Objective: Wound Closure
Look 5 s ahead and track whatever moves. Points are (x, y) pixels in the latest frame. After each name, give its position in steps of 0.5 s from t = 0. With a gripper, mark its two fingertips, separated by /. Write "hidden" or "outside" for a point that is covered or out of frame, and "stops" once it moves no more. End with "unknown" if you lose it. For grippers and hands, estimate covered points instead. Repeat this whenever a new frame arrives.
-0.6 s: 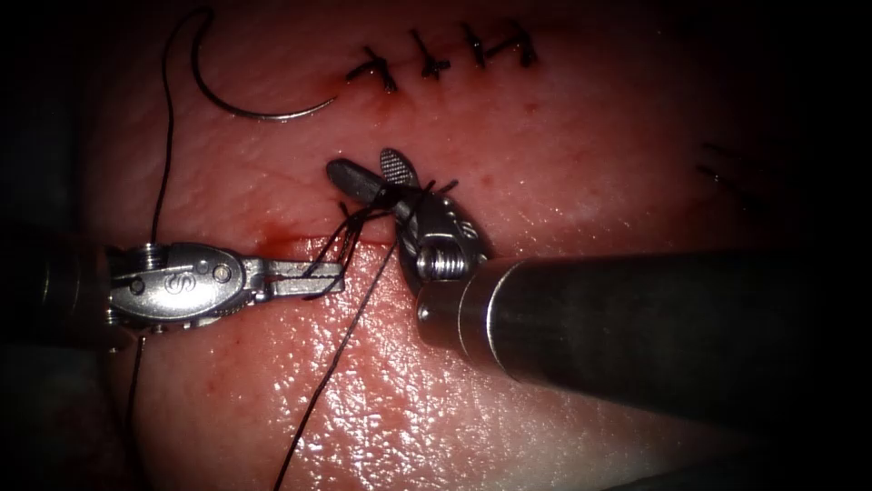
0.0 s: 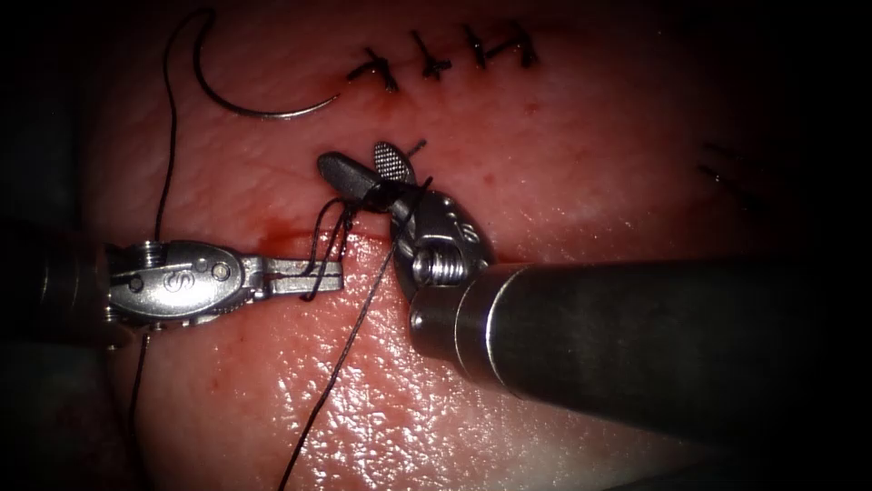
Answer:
black suture thread: (315, 245) (317, 245) (319, 244) (321, 241) (325, 231) (329, 222) (329, 222) (327, 227) (324, 233) (325, 238) (326, 243)
left gripper: (341, 269)/(341, 284) (329, 259)/(329, 273) (318, 249)/(318, 263) (308, 239)/(309, 253) (304, 226)/(305, 240) (299, 214)/(301, 227) (300, 219)/(303, 233) (306, 236)/(309, 251) (311, 251)/(314, 266) (314, 258)/(316, 273) (317, 265)/(319, 280)
right gripper: (320, 160)/(381, 145) (314, 170)/(377, 151) (308, 181)/(372, 158) (303, 192)/(367, 166) (302, 205)/(365, 177) (300, 218)/(362, 189) (308, 213)/(370, 188) (322, 195)/(384, 178) (332, 180)/(393, 169) (322, 174)/(382, 164) (312, 169)/(371, 159)

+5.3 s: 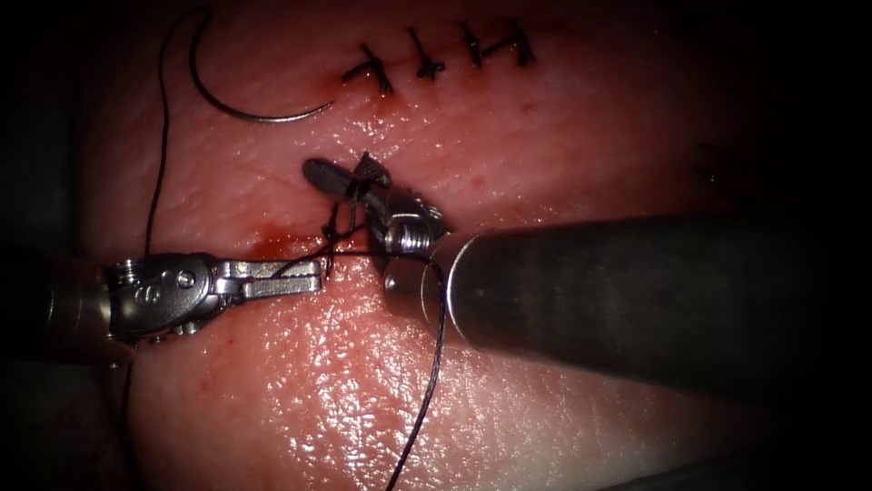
black suture thread: (327, 245) (326, 244) (326, 232) (328, 220) (330, 218) (331, 218) (331, 219) (332, 222) stops
left gripper: (319, 269)/(320, 284) (316, 269)/(318, 284) (298, 236)/(300, 250) (289, 162)/(292, 175) (308, 98)/(311, 111) (337, 44)/(339, 55) (360, 0)/(361, 10) outside outside outside outside
right gripper: (307, 165)/(364, 155) (324, 162)/(350, 156) (336, 164)/(344, 160) (343, 179)/(350, 174) (344, 203)/(351, 198) (334, 237)/(341, 231) (326, 268)/(333, 261) (320, 284)/(327, 276) (314, 296)/(321, 288) (304, 305)/(311, 297) (292, 313)/(299, 305)

